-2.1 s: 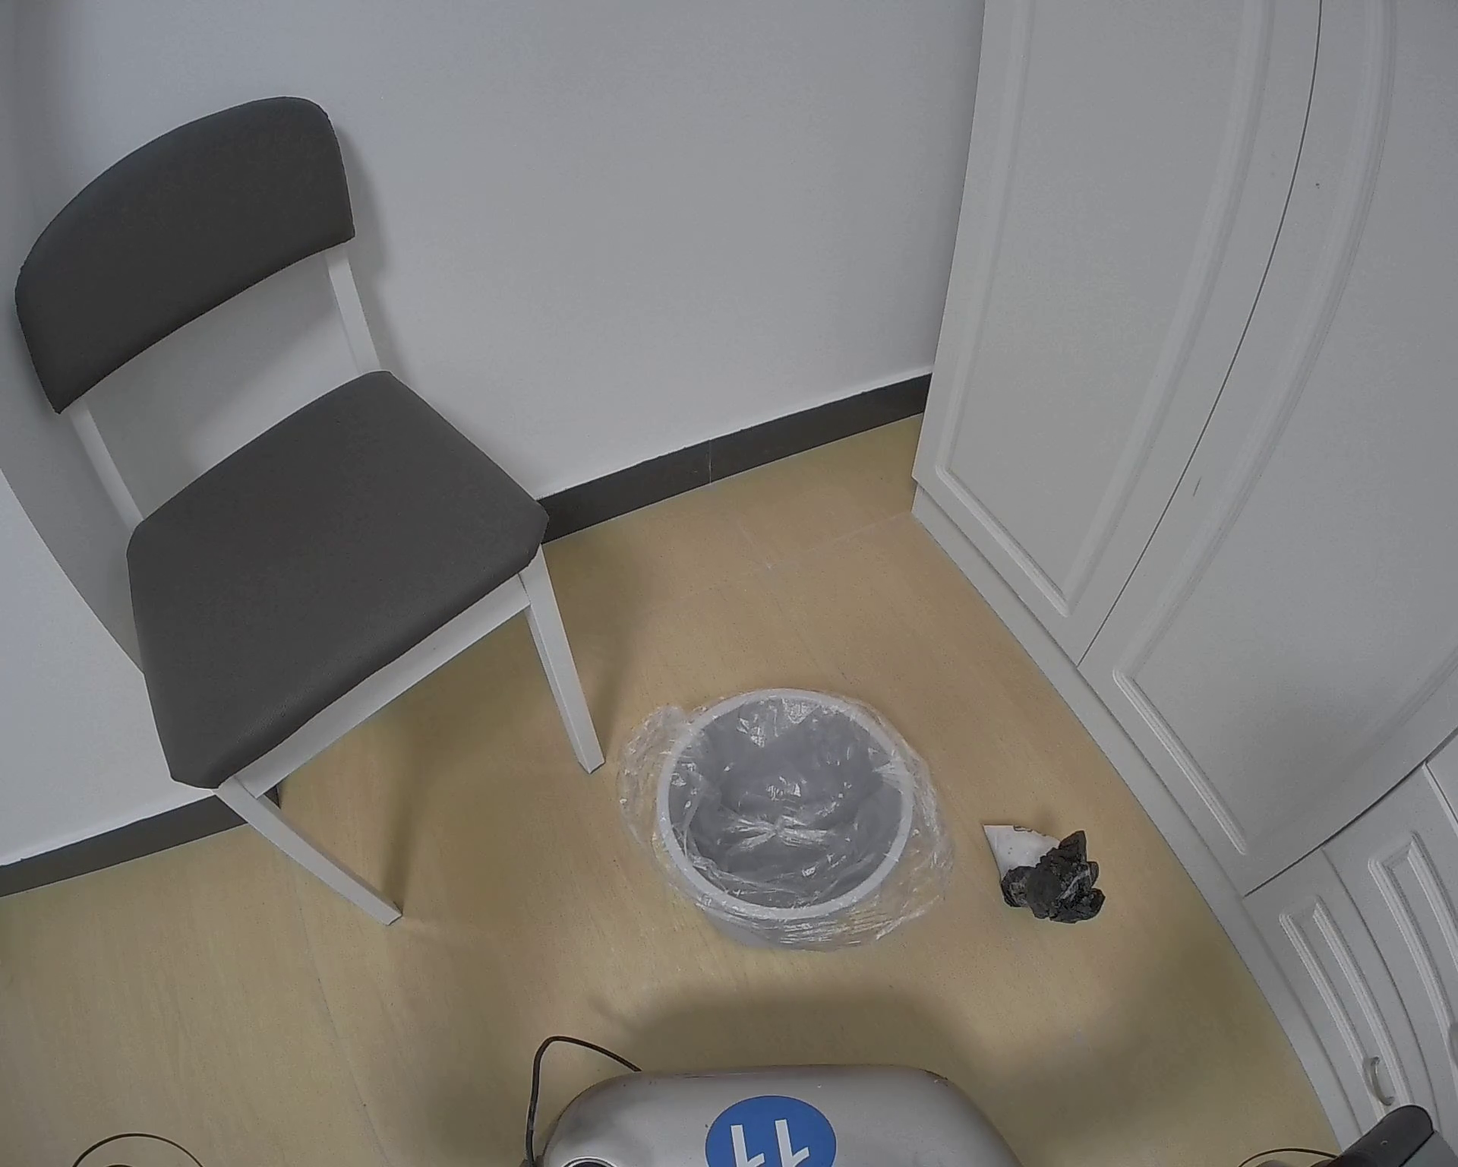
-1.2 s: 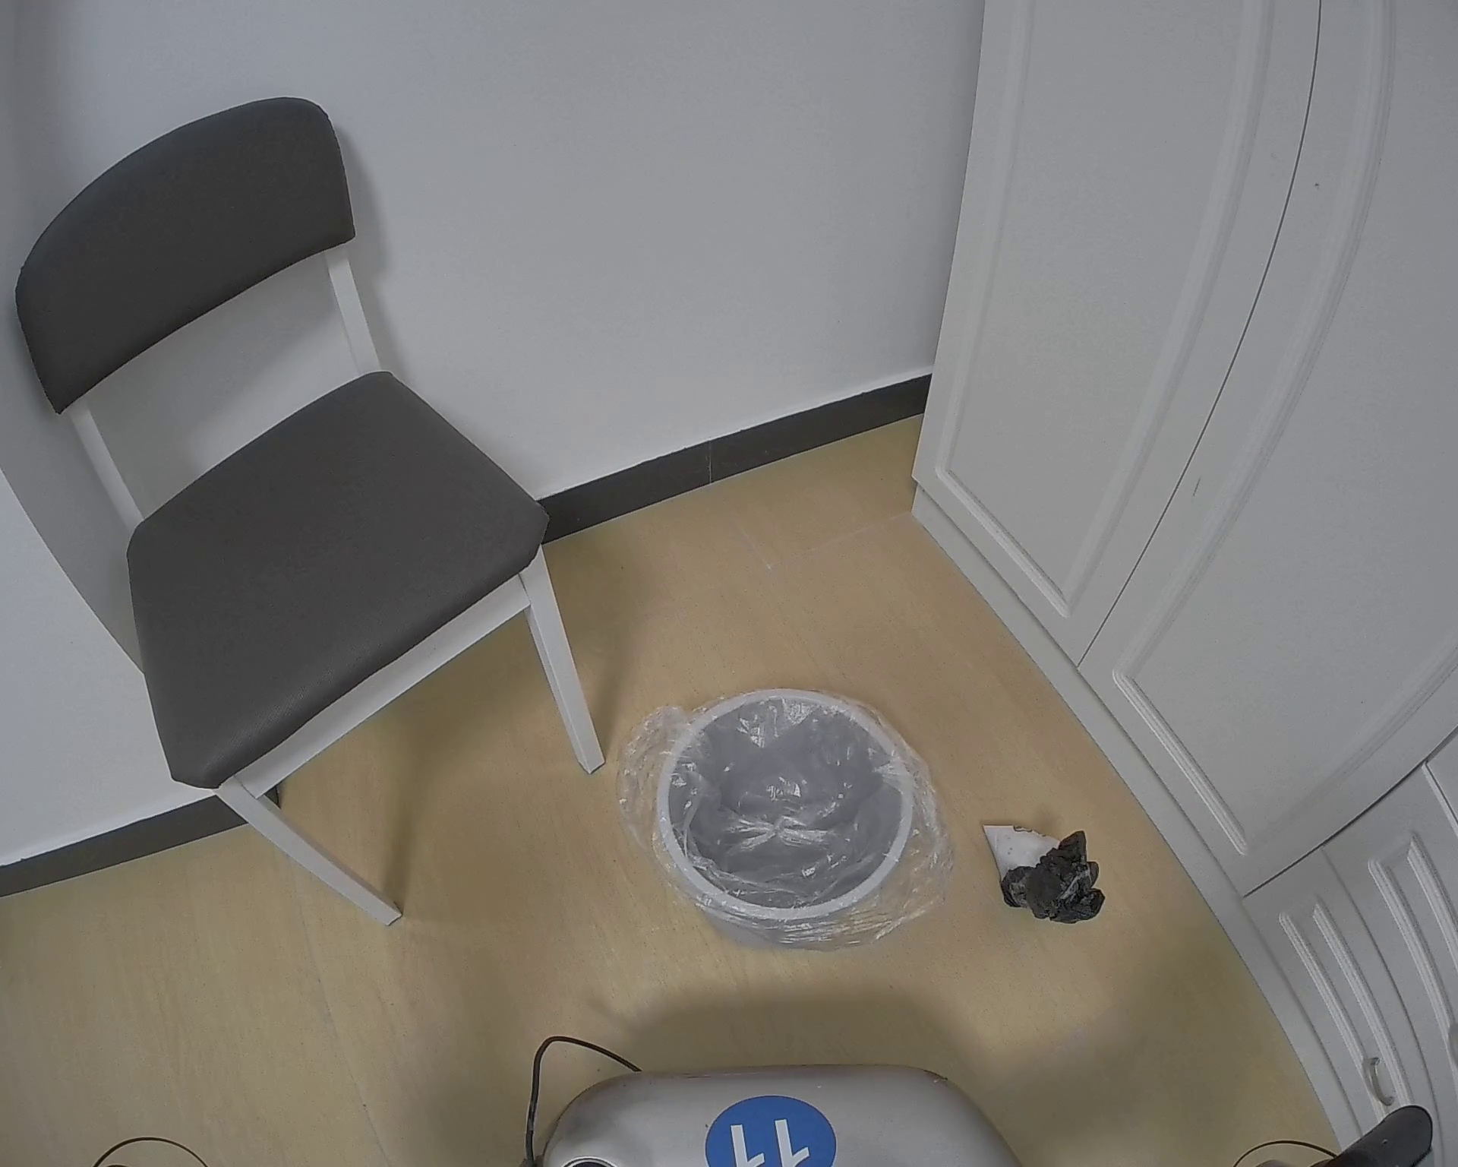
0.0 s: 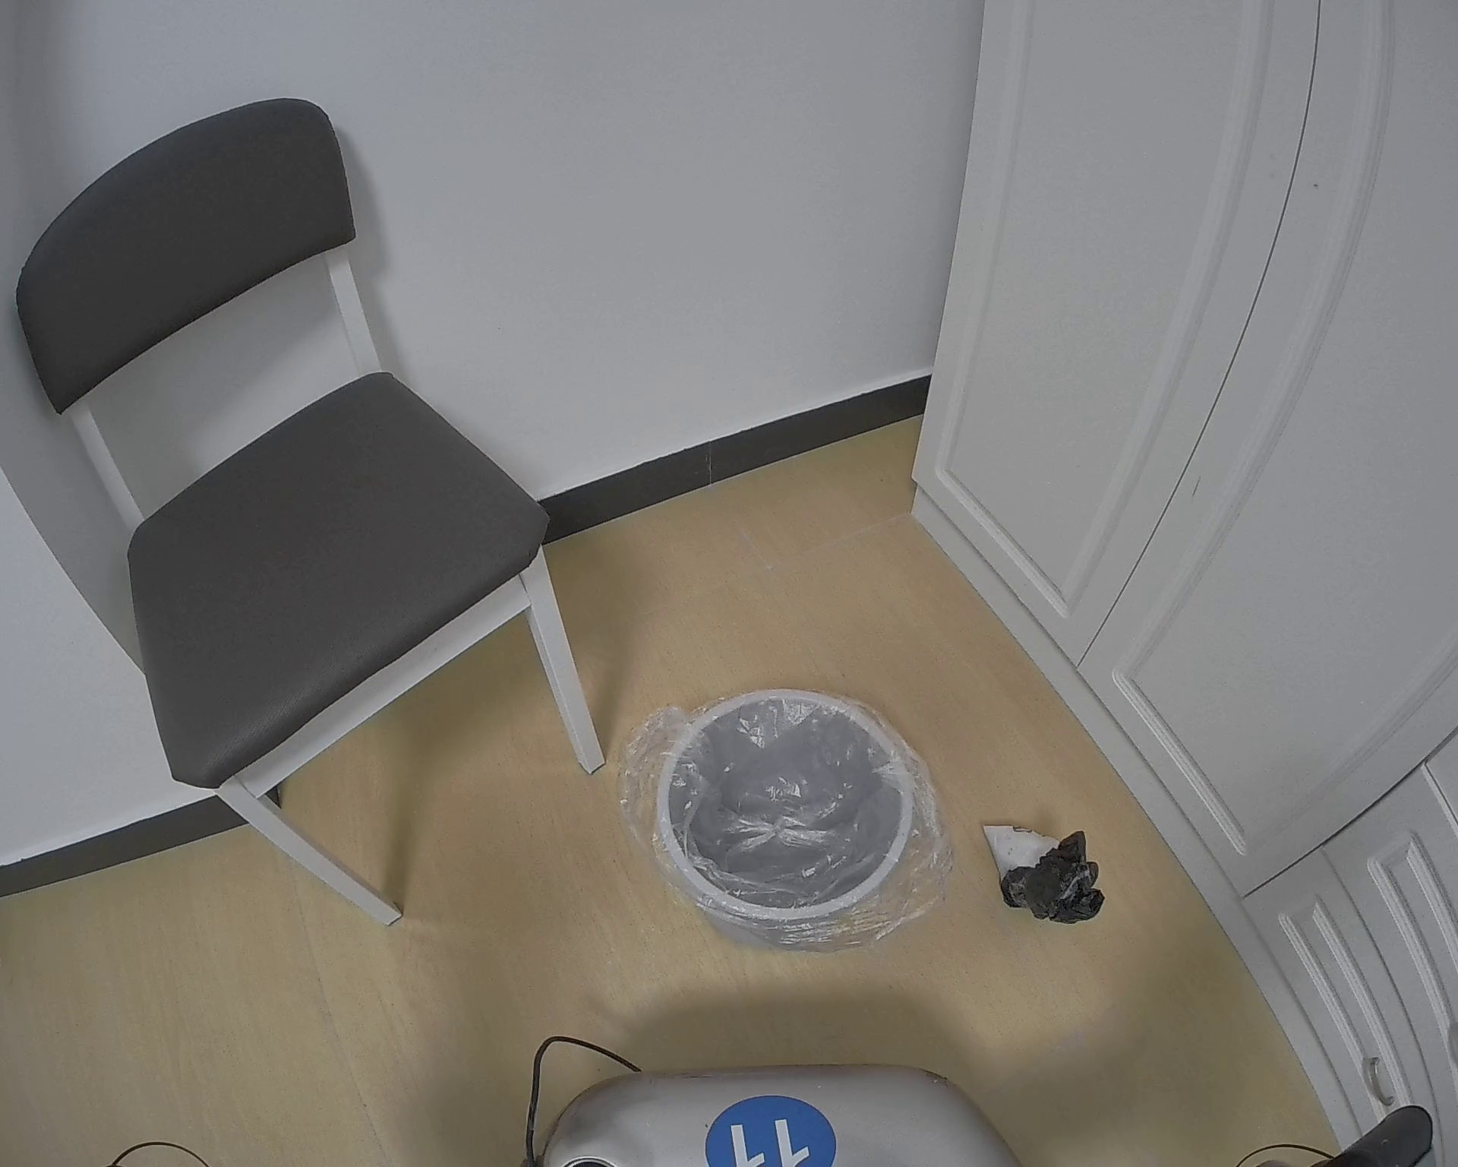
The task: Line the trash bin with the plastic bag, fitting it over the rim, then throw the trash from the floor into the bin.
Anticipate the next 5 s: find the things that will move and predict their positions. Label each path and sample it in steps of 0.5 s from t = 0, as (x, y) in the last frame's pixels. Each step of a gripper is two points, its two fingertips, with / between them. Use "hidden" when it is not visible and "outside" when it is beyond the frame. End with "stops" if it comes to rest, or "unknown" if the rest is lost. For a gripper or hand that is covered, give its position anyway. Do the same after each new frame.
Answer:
crumpled black and white trash: (1046, 873) (1046, 873) (1046, 873) (1046, 873) (1046, 873) (1046, 873) (1043, 862) (1040, 843) (1084, 681) (1091, 569) (977, 520)
robot's left gripper: outside outside (32, 684)/(139, 688) (138, 707)/(258, 718) (173, 727)/(293, 740) (179, 726)/(299, 739) (175, 722)/(293, 732) (158, 720)/(276, 729) (97, 644)/(214, 651) (62, 528)/(177, 537) (69, 529)/(186, 550)
robot's right gripper: outside outside (1263, 748)/(1349, 750) (1150, 830)/(1233, 830) (1094, 784)/(1171, 795) (1015, 810)/(1091, 824) (1015, 853)/(1091, 861) (1056, 841)/(1060, 841) (1106, 686)/(1110, 687) (1136, 549)/(1141, 549) (1045, 505)/(1050, 508)

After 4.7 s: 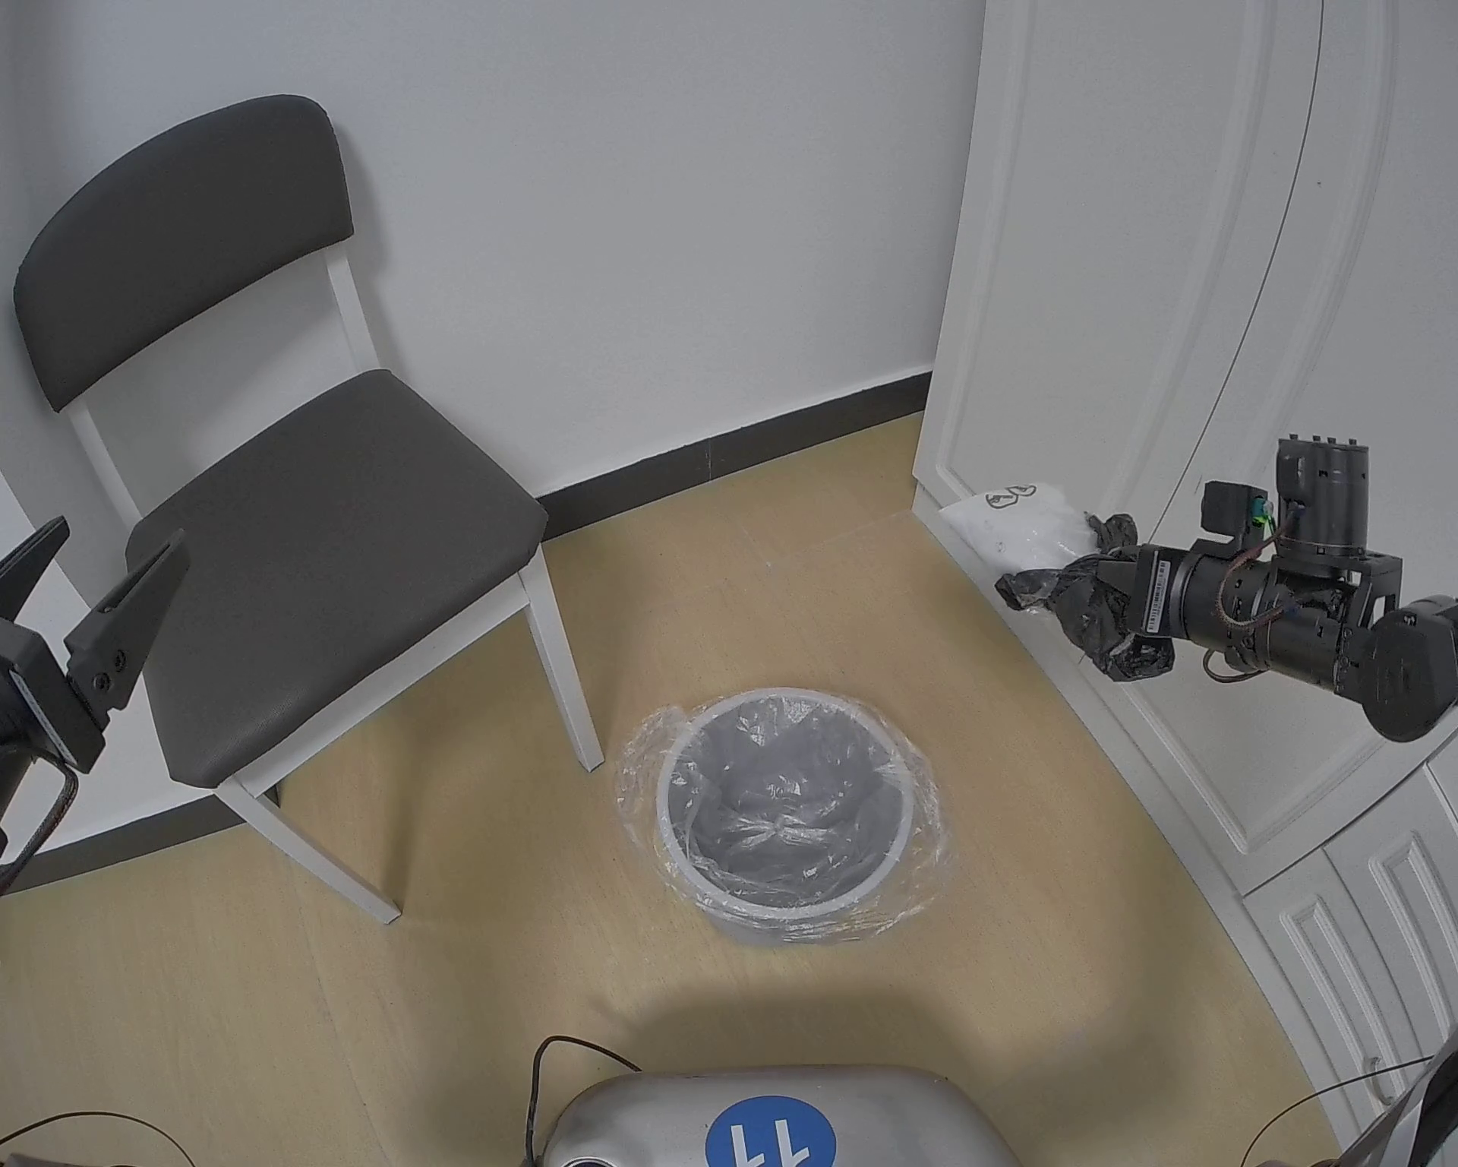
crumpled black and white trash: (1064, 574) (920, 483) (791, 606) (765, 743) (773, 787) (778, 804) (768, 804) (788, 799) (802, 806) (770, 804) (762, 802)
robot's left gripper: (64, 528)/(178, 541) (77, 539)/(199, 570) (84, 564)/(213, 608) (82, 566)/(211, 610) (80, 565)/(209, 609) (81, 568)/(211, 613) (88, 575)/(219, 622) (91, 576)/(222, 624) (86, 574)/(216, 621) (90, 576)/(221, 624) (95, 578)/(228, 627)
robot's right gripper: (1103, 570)/(1108, 571) (977, 441)/(982, 446) (805, 574)/(810, 580) (776, 731)/(781, 735) (807, 786)/(813, 789) (825, 785)/(831, 788) (774, 774)/(779, 777) (786, 771)/(791, 774) (830, 781)/(835, 784) (764, 780)/(769, 783) (762, 771)/(767, 774)

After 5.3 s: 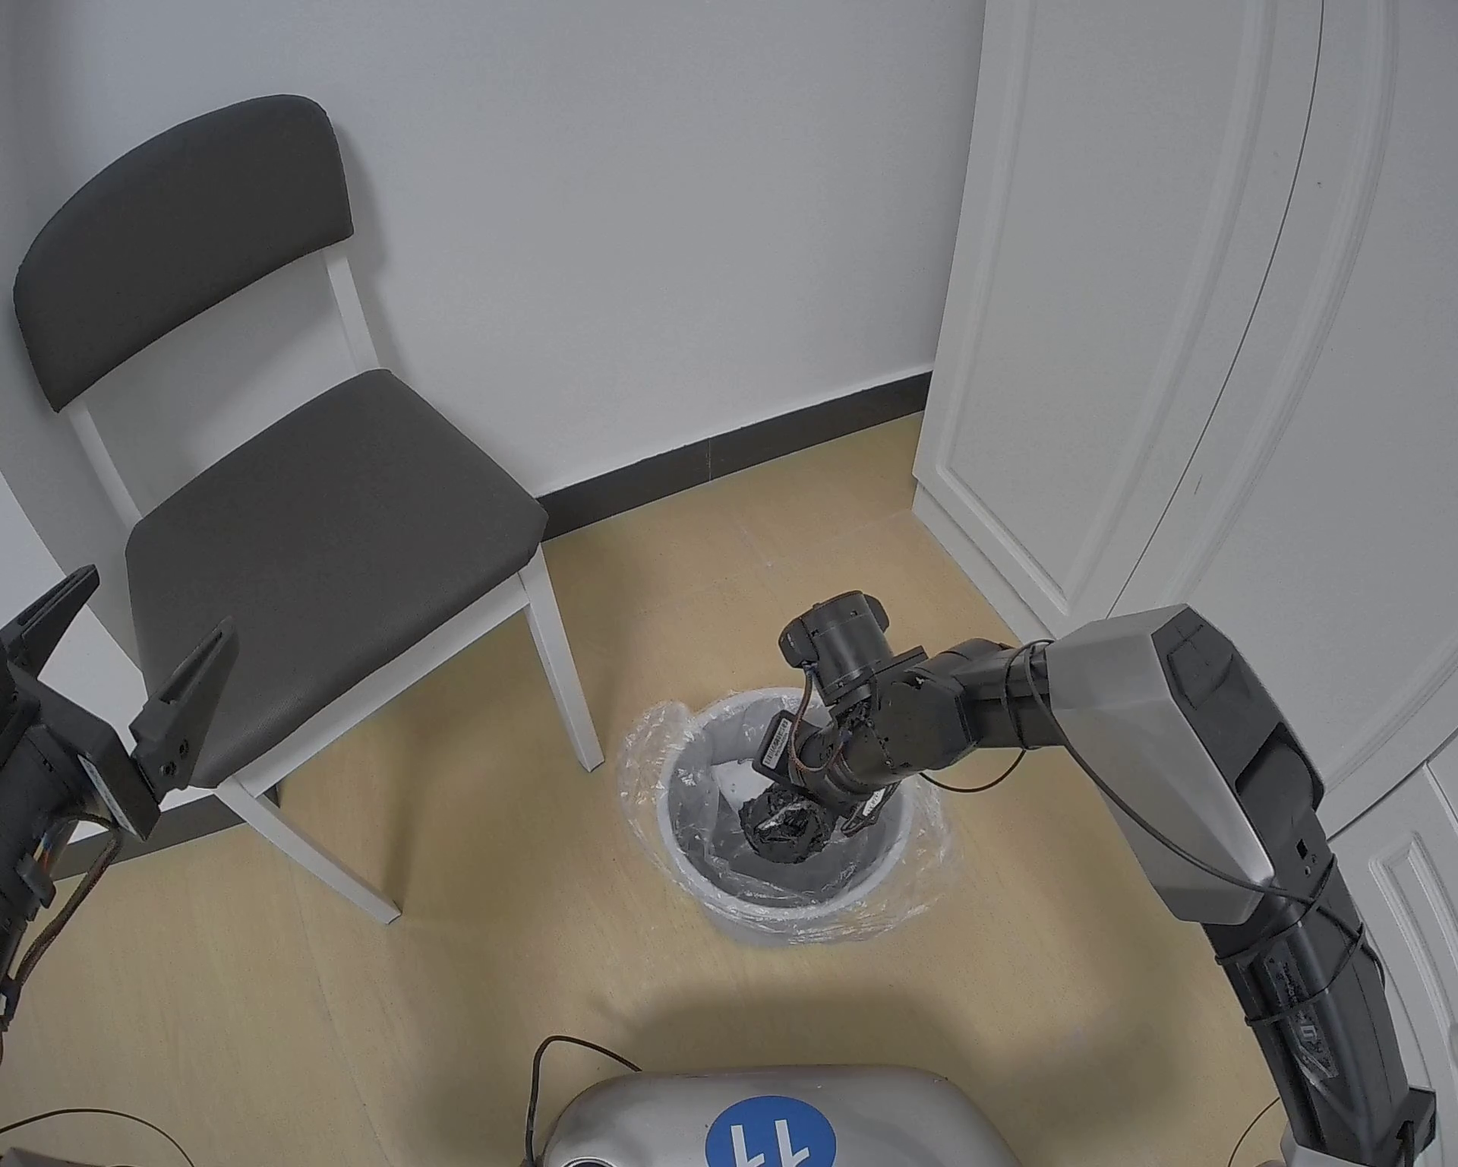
crumpled black and white trash: (777, 811) (778, 831) (782, 844) (786, 853) stops
robot's left gripper: (94, 576)/(226, 625) (100, 586)/(232, 637) (101, 589)/(234, 642) (101, 589)/(235, 642) (102, 591)/(235, 645) (141, 630)/(279, 700) (159, 654)/(299, 729) (165, 660)/(305, 737) (159, 656)/(299, 731) (159, 657)/(298, 732) (99, 596)/(230, 652)
robot's right gripper: (780, 787)/(785, 789) (786, 823)/(791, 825) (785, 811)/(790, 813) (746, 763)/(829, 809) (782, 694)/(881, 739) (870, 767)/(973, 759) (928, 772)/(1014, 741) (922, 797)/(1005, 777) (916, 809)/(999, 795) (951, 811)/(1035, 786) (1044, 723)/(1140, 711)

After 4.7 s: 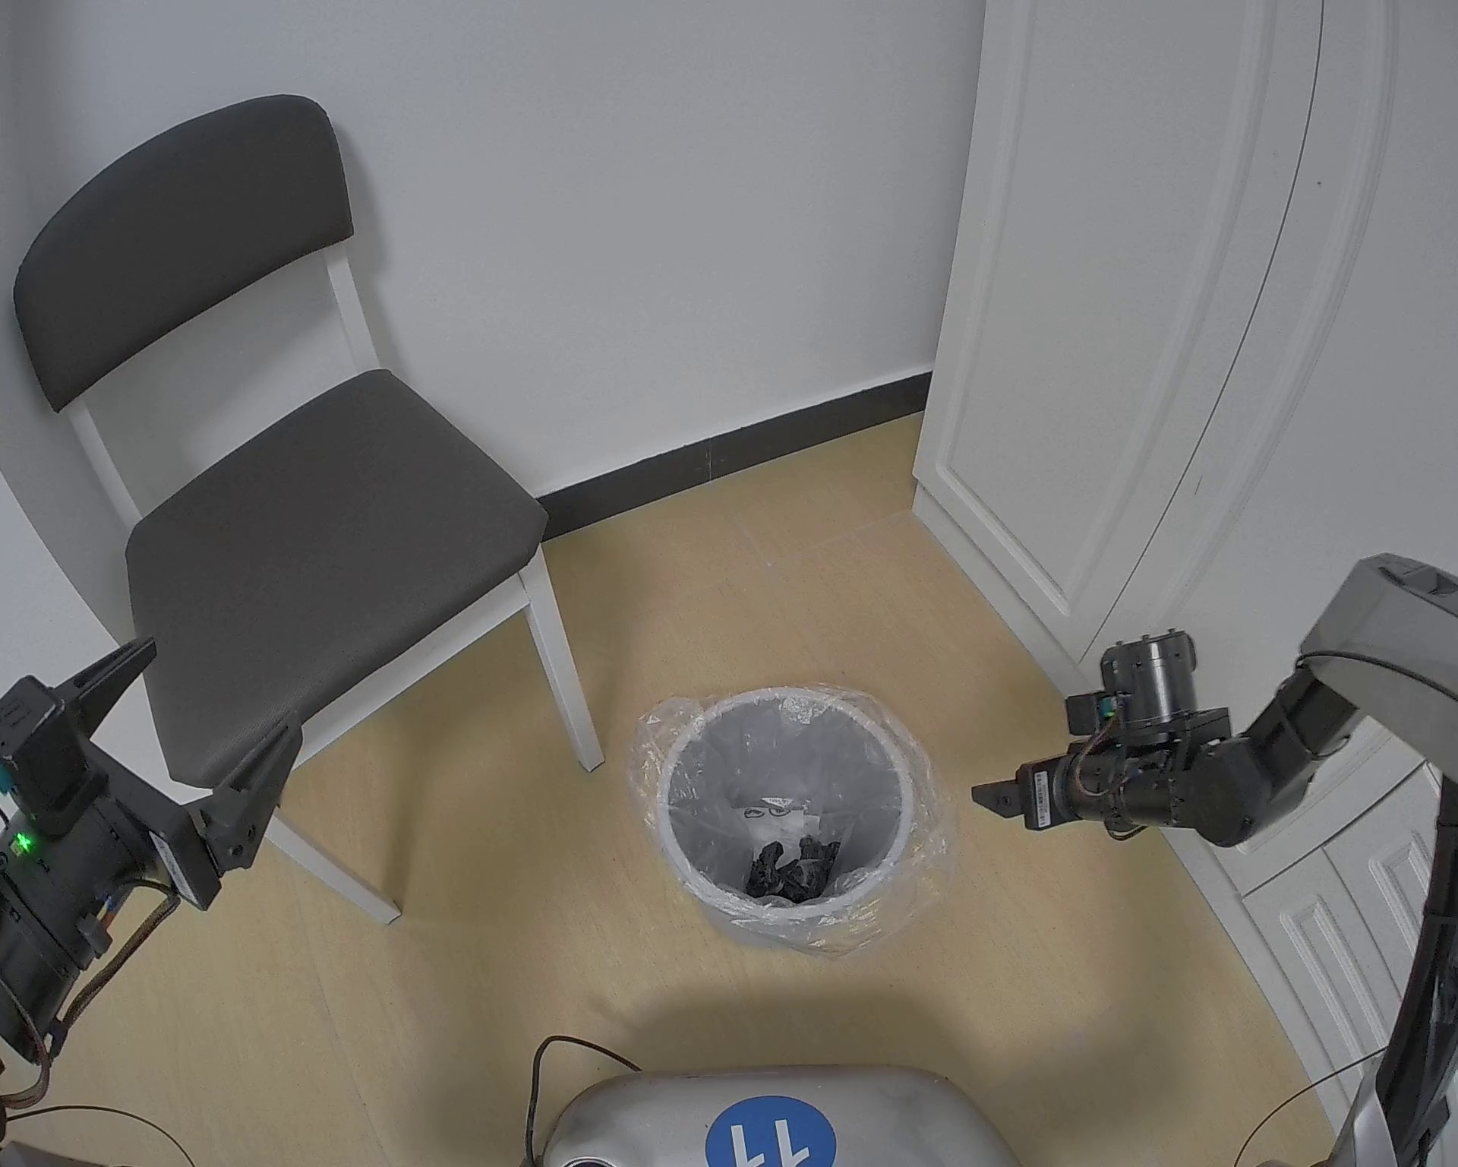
robot's left gripper: (152, 648)/(290, 719) (16, 565)/(127, 602) outside outside outside outside outside/(48, 934) (47, 963)/(143, 1009) (60, 977)/(164, 1027) stops
robot's right gripper: (978, 792)/(1064, 769) (1117, 672)/(1217, 675) (1327, 613)/(1402, 641) outside outside outside outside outside outside (1406, 945)/outside (1397, 952)/outside

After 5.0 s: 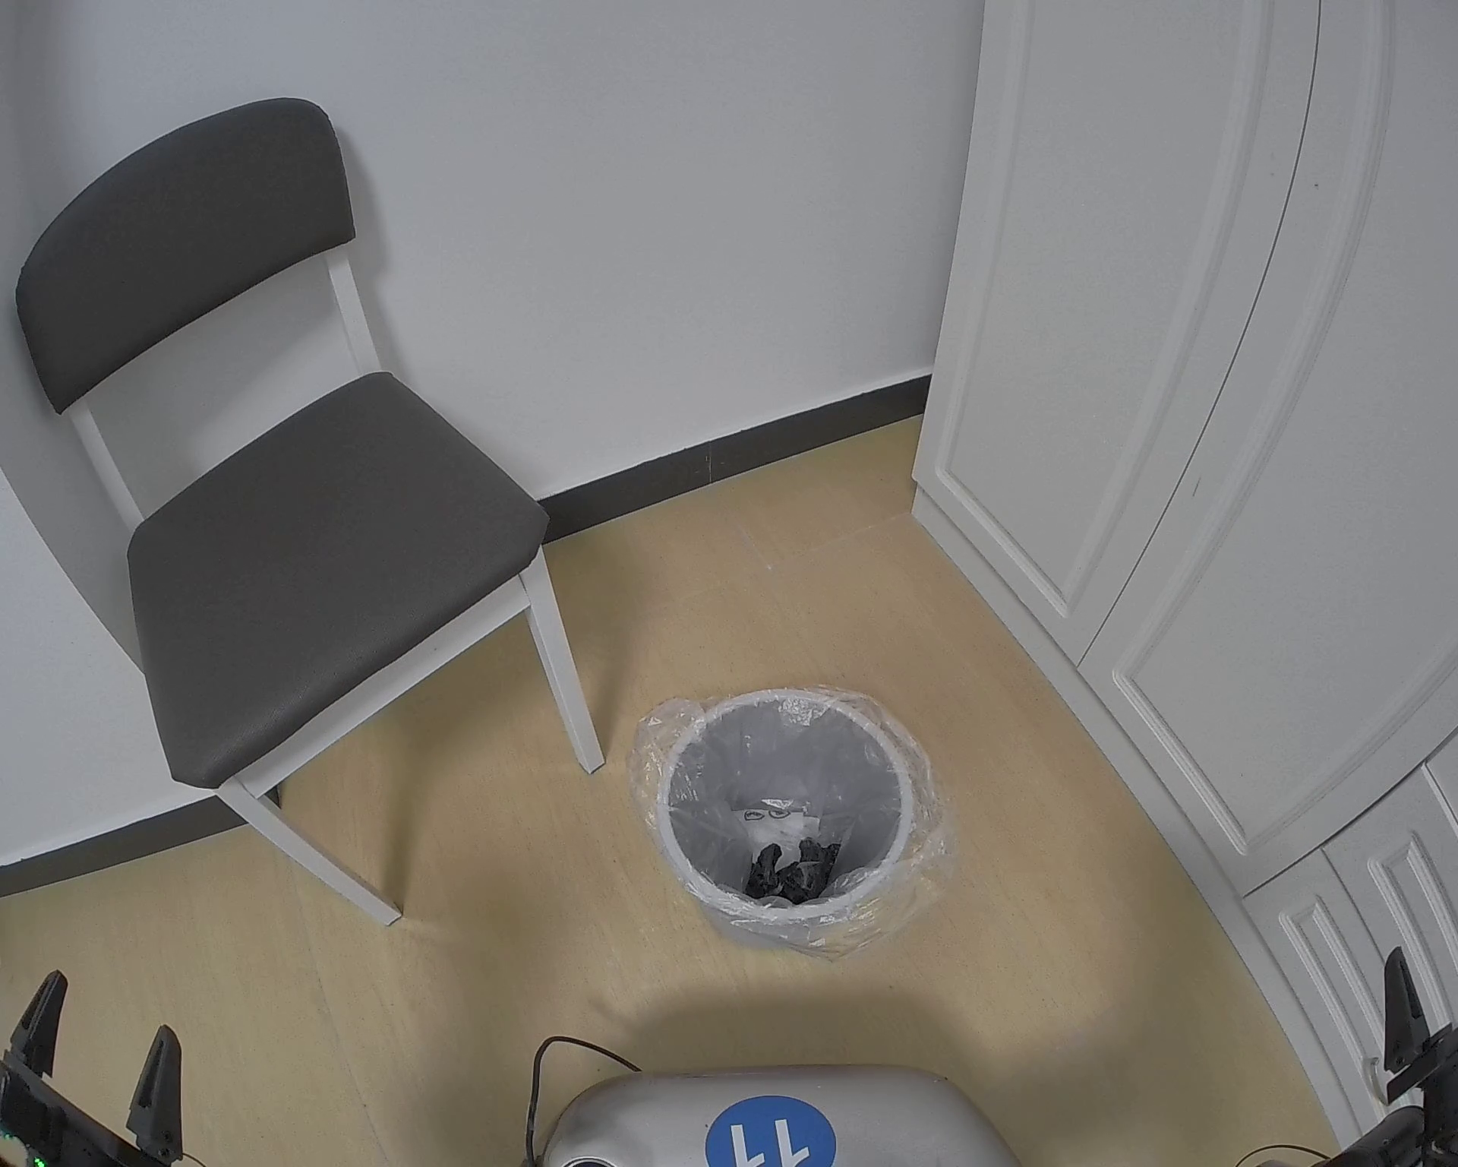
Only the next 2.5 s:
robot's right gripper: (1397, 952)/outside (1375, 975)/(1456, 918) (1392, 958)/outside (1387, 962)/outside (1359, 992)/(1436, 940) (1359, 991)/(1436, 940)

